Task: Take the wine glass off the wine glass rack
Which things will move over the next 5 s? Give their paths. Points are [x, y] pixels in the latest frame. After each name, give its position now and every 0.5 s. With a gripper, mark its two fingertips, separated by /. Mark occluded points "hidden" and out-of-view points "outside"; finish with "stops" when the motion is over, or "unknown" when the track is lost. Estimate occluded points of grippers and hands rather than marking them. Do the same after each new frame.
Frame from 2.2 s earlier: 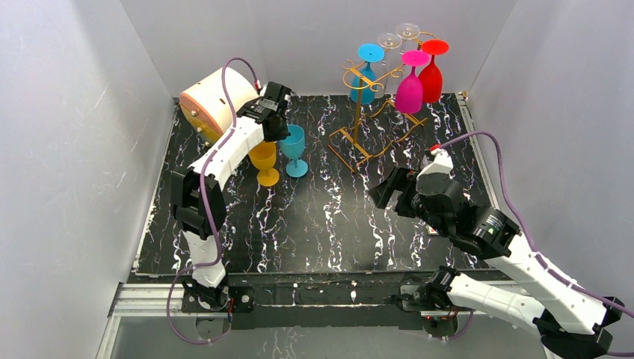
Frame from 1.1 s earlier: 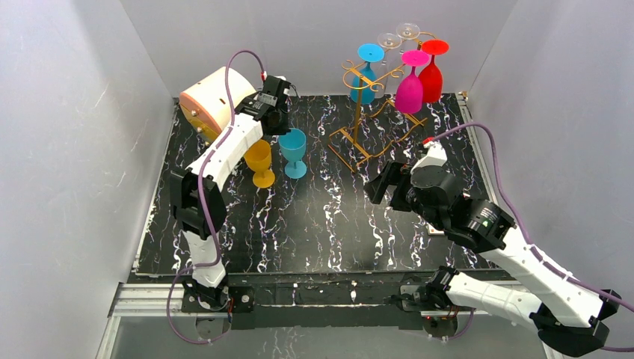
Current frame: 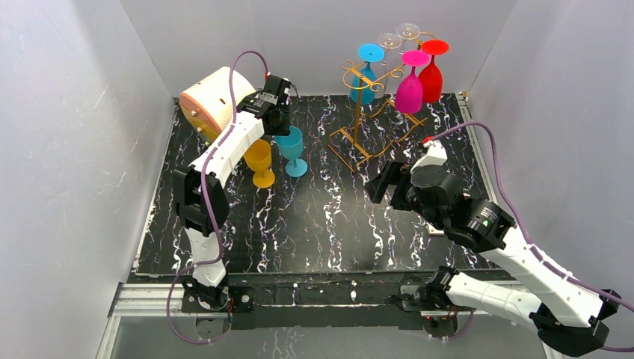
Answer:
robot's left gripper: [275, 133]/[282, 134] [274, 133]/[286, 133] [271, 132]/[289, 133] [277, 134]/[287, 135] [279, 137]/[281, 138] [272, 137]/[274, 138] [258, 132]/[280, 134] [243, 134]/[276, 130] [233, 169]/[265, 162] [235, 184]/[266, 176] [235, 185]/[266, 178]
robot's right gripper: [367, 184]/[395, 188] [366, 184]/[394, 188] [366, 183]/[393, 187] [365, 183]/[393, 187] [365, 183]/[393, 187] [366, 183]/[393, 187] [371, 173]/[402, 175] [397, 158]/[425, 168] [422, 117]/[440, 136] [425, 74]/[435, 89] [425, 61]/[430, 72]

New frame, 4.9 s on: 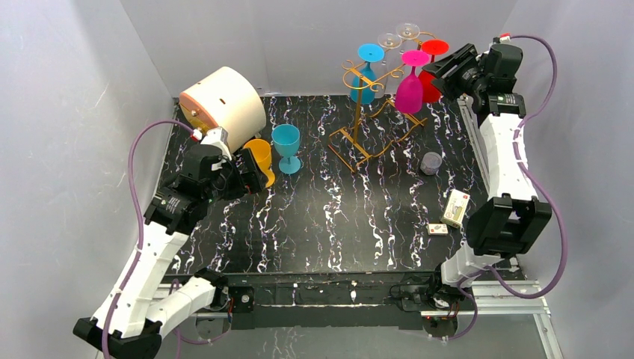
pink wine glass: [411, 85] [411, 85] [411, 85] [411, 85] [413, 78] [416, 81] [422, 79] [424, 83] [425, 84] [427, 88] [418, 110]
robot's left gripper: [235, 185]/[266, 177] [229, 182]/[261, 176] [226, 181]/[259, 176] [227, 183]/[260, 178] [229, 183]/[262, 179] [229, 185]/[261, 180] [232, 190]/[264, 186] [234, 189]/[266, 185] [232, 186]/[264, 181] [228, 182]/[261, 176] [219, 177]/[253, 170]
robot's right gripper: [425, 67]/[433, 80] [419, 60]/[424, 70] [422, 60]/[425, 67] [423, 60]/[425, 62] [423, 61]/[424, 62] [424, 60]/[424, 60] [428, 63]/[428, 63] [429, 65]/[429, 65] [434, 62]/[434, 62] [433, 65]/[433, 65] [435, 74]/[435, 74]

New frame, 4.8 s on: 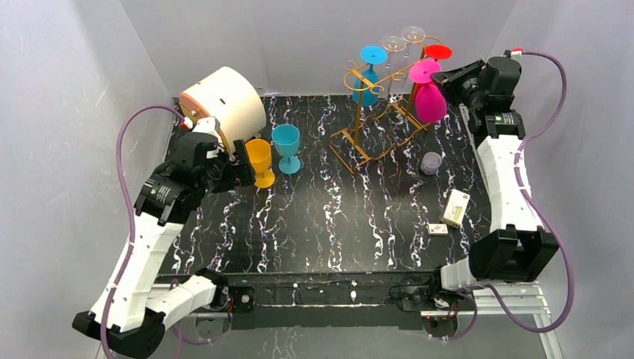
pink wine glass: [429, 92] [403, 135] [366, 160] [347, 179] [338, 185] [338, 185] [342, 183] [342, 182] [343, 188] stops
robot's left gripper: [220, 178]/[253, 171] [247, 176]/[274, 171] [299, 186]/[317, 184] [329, 182]/[337, 181] [334, 179]/[335, 179] [333, 181]/[334, 181] [336, 179]/[336, 179] [338, 176]/[338, 176] [319, 169]/[340, 171] [294, 162]/[312, 157] [287, 150]/[307, 142]
robot's right gripper: [434, 75]/[434, 75] [409, 122]/[409, 122] [371, 155]/[371, 155] [352, 172]/[352, 172] [349, 178]/[352, 179] [351, 191]/[351, 191] [350, 186]/[349, 186] [349, 183]/[349, 183] [352, 192]/[352, 192] [361, 212]/[361, 212] [361, 220]/[361, 220]

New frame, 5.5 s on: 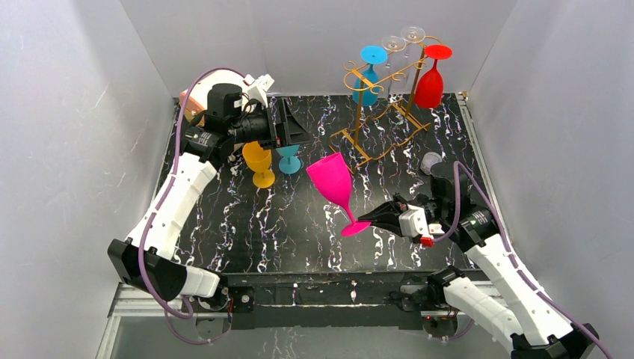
pink wine glass: [335, 189] [333, 189] [329, 189] [326, 188] [324, 189] [318, 190] [287, 191] [245, 197] [235, 184] [236, 178] [236, 178]
robot's left gripper: [295, 142]/[313, 138] [311, 158]/[317, 158] [315, 169]/[316, 170] [314, 167]/[315, 168] [311, 169]/[312, 169] [304, 170]/[305, 170] [262, 179]/[264, 179] [222, 186]/[224, 186] [214, 173]/[215, 173] [214, 172]/[216, 171] [202, 178]/[223, 169]
robot's right gripper: [358, 220]/[358, 220] [357, 218]/[357, 218] [353, 215]/[353, 215] [353, 213]/[353, 213] [355, 218]/[353, 211] [359, 230]/[350, 198] [352, 219]/[356, 184] [361, 174]/[387, 166] [378, 177]/[406, 181] [383, 172]/[412, 179] [402, 156]/[429, 167]

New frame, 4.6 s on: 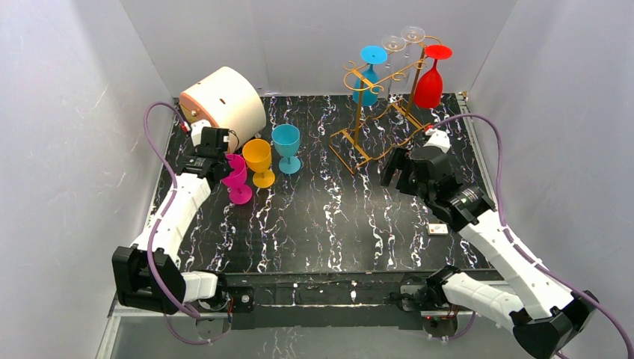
robot's left gripper: [215, 172]/[216, 171] [204, 178]/[223, 169] [192, 173]/[222, 157] [216, 161]/[244, 147] [231, 166]/[257, 154] [231, 166]/[257, 153] [230, 166]/[255, 152] stops
robot's right gripper: [383, 172]/[412, 179] [396, 161]/[423, 171] [423, 109]/[448, 126] [441, 58]/[455, 74] [444, 60]/[451, 71] [450, 51]/[454, 60] [445, 46]/[449, 53] [442, 44]/[447, 52] [446, 31]/[453, 39] [447, 47]/[455, 57] [446, 46]/[452, 56]

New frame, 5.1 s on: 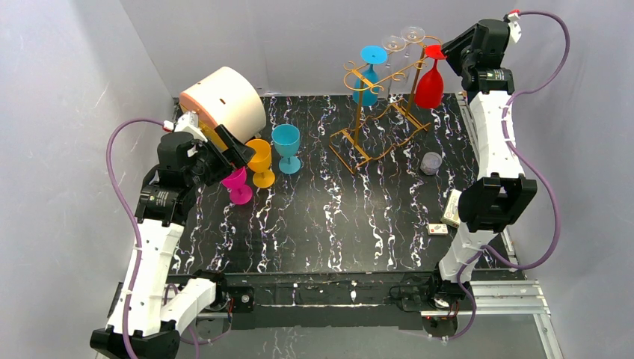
red wine glass: [431, 79] [433, 79] [435, 79] [438, 79] [435, 80] [442, 78] [444, 75] [450, 79] [443, 97] [417, 132] [404, 150]
robot's left gripper: [228, 165]/[253, 150] [228, 165]/[252, 149] [228, 166]/[253, 150] [228, 166]/[253, 150] [228, 166]/[253, 150] [228, 165]/[253, 150] [230, 166]/[254, 150] [232, 166]/[257, 152] [232, 165]/[257, 152] [249, 167]/[271, 157] [301, 184]/[322, 181]
robot's right gripper: [446, 46]/[452, 56] [445, 50]/[450, 57] [442, 54]/[445, 59] [444, 55]/[446, 58] [443, 52]/[446, 57] [446, 52]/[446, 52] [449, 51]/[449, 51] [454, 59]/[454, 59] [460, 67]/[460, 67] [424, 123]/[424, 123] [385, 165]/[385, 165]

